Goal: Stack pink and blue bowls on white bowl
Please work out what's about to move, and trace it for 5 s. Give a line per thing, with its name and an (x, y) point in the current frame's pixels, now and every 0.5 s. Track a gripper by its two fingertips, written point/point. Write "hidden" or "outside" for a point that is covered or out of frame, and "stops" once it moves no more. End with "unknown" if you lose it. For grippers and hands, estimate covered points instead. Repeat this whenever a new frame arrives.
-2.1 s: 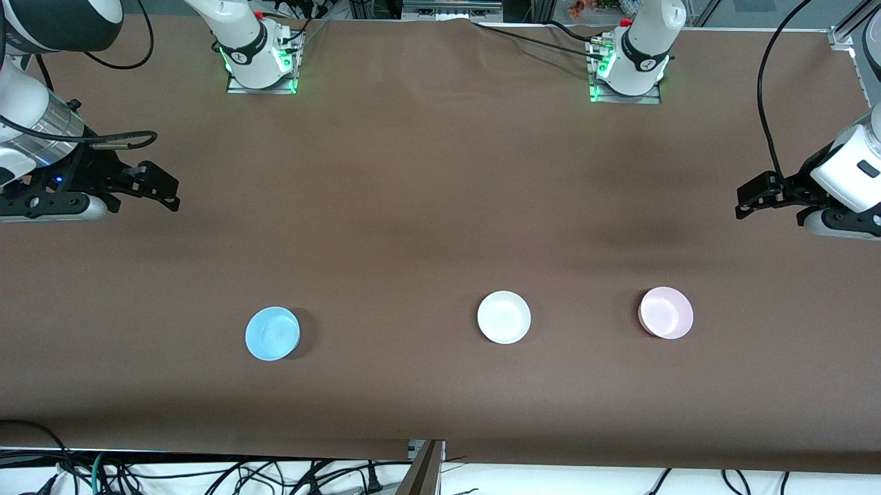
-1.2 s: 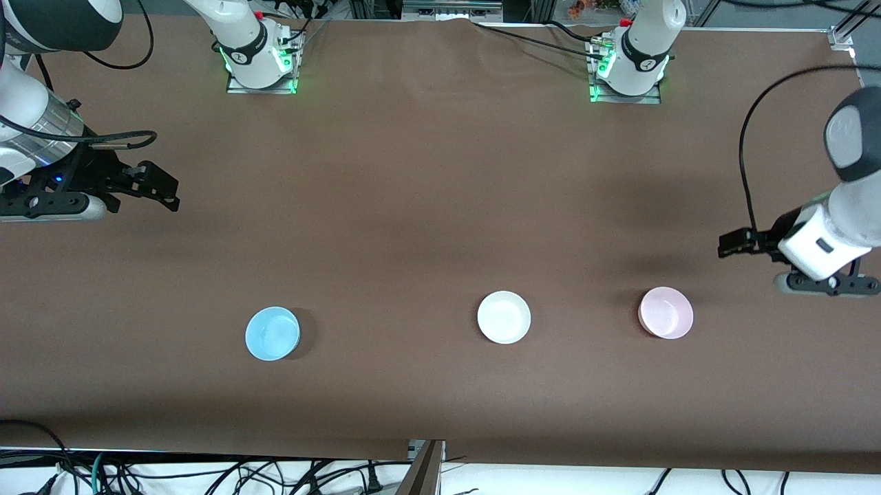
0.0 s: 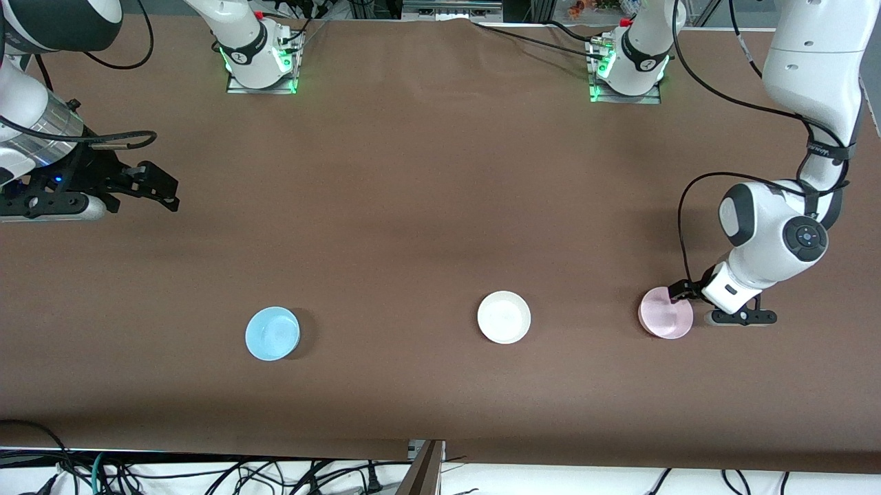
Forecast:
pink bowl: (666, 312) (666, 312) (666, 312) (666, 312) (649, 314) (629, 316) (609, 317) (574, 314) (537, 309) (501, 305) (502, 310)
robot's left gripper: (672, 301)/(710, 301) (669, 305)/(700, 305) (678, 307)/(690, 307) (683, 308)/(691, 308) (685, 308)/(687, 308) (677, 313)/(678, 313) (634, 312)/(635, 311) (563, 291)/(564, 291) (525, 280)/(525, 279) (519, 293)/(520, 292) (520, 297)/(520, 296)
robot's right gripper: (119, 209)/(173, 208) (119, 209)/(173, 208) (119, 209)/(173, 208) (119, 209)/(173, 208) (125, 221)/(178, 220) (150, 247)/(198, 246) (180, 300)/(220, 302) (208, 319)/(246, 320) (216, 323)/(253, 322) (229, 324)/(255, 324) (243, 325)/(245, 325)

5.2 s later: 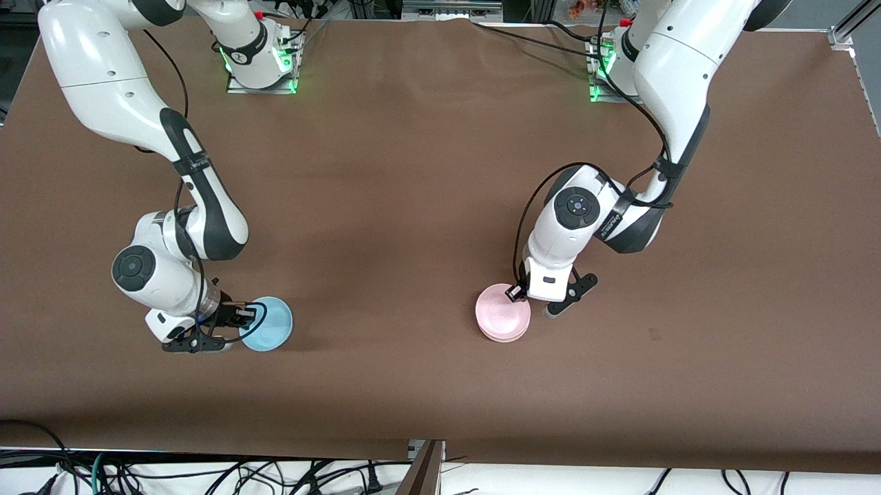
blue bowl: (266, 323) (264, 313) (288, 305) (332, 301) (348, 301) (391, 302) (456, 301) (493, 299) (499, 306) (499, 312) (500, 313)
robot's left gripper: (520, 297)/(520, 297) (522, 303)/(522, 302) (518, 301)/(519, 301) (518, 305)/(520, 304) (515, 313)/(525, 305) (544, 317)/(552, 309) (607, 300)/(617, 292) (703, 270)/(717, 262) (729, 259)/(746, 254) (726, 243)/(746, 240) (722, 239)/(747, 235)
robot's right gripper: (243, 326)/(245, 326) (241, 314)/(242, 314) (265, 305)/(266, 305) (309, 297)/(310, 297) (323, 296)/(325, 297) (369, 293)/(370, 294) (442, 290)/(443, 291) (479, 291)/(480, 291) (484, 297)/(485, 297) (485, 306)/(485, 306) (483, 307)/(484, 307)

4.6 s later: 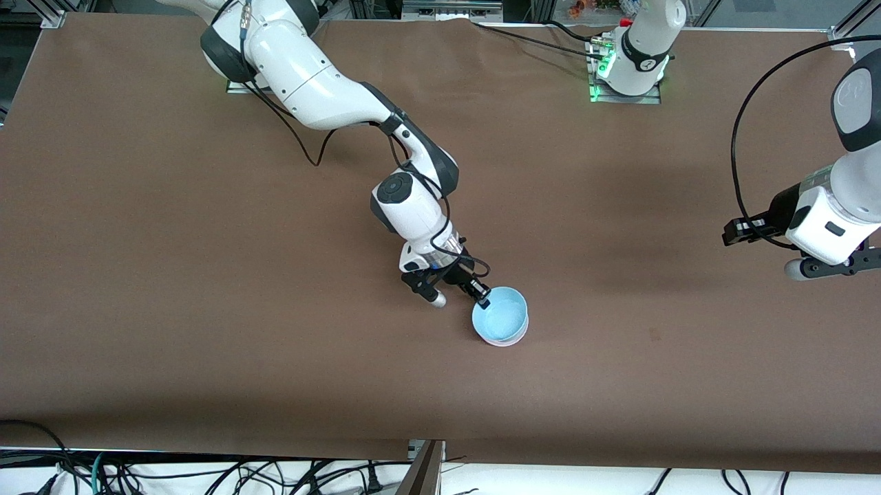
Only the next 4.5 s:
robot's left gripper: (725, 240)/(746, 237) (722, 239)/(747, 235) (724, 239)/(749, 235) (724, 239)/(749, 235) (724, 239)/(749, 235) (724, 239)/(749, 234) (724, 239)/(750, 234) (722, 244)/(757, 238) (722, 242)/(766, 241) (734, 247)/(785, 245)
robot's right gripper: (484, 306)/(485, 306) (483, 306)/(484, 307) (477, 305)/(478, 305) (475, 304)/(476, 304) (472, 302)/(473, 303) (466, 300)/(482, 307) (437, 299)/(470, 317) (348, 293)/(391, 303) (198, 226)/(251, 225) (119, 163)/(174, 158)

